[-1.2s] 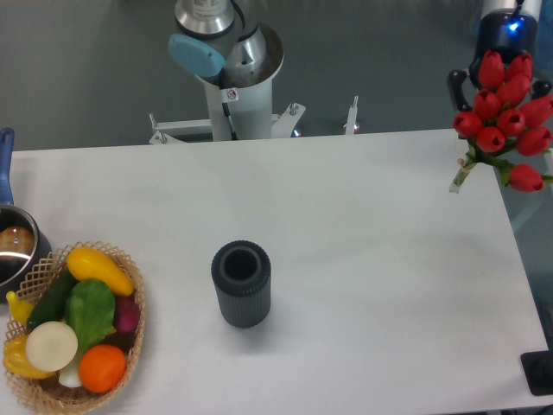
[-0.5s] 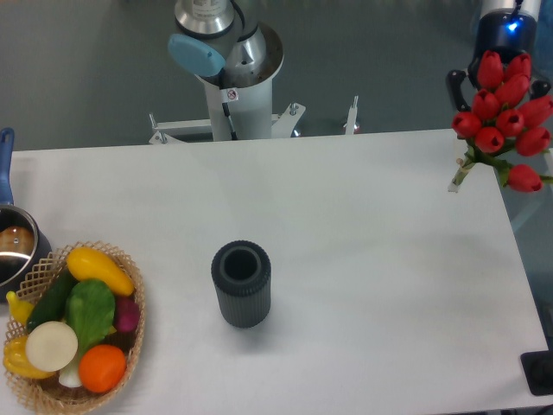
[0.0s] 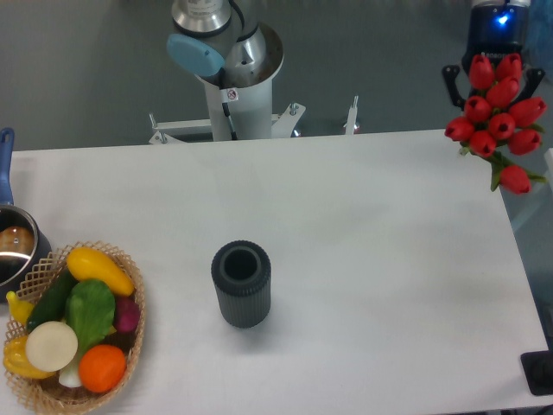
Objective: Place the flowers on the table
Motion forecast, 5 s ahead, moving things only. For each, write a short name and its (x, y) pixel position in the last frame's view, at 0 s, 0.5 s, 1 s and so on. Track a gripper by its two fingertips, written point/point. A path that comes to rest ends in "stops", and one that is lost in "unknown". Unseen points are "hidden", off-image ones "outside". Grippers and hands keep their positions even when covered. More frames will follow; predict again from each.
red tulip bouquet: (497, 122) (464, 154) (435, 188) (406, 223) (396, 232) (389, 240) (383, 245) (380, 247) (375, 249) (371, 251) (369, 250)
gripper: (497, 137)/(469, 136) (471, 151)/(445, 149) (430, 201)/(407, 195) (422, 209)/(401, 202) (408, 220)/(388, 213) (402, 228)/(382, 221) (395, 234)/(376, 226) (392, 236)/(373, 229) (388, 240)/(368, 232) (384, 244)/(362, 235) (386, 245)/(360, 235)

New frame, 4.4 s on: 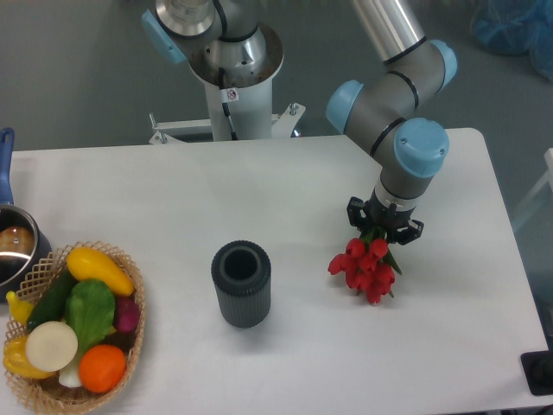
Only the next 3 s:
gripper: (384, 244)/(362, 235) (385, 245)/(360, 235) (397, 245)/(355, 228) (415, 229)/(370, 215) (466, 190)/(412, 188) (505, 155)/(446, 160) (519, 123)/(459, 124)

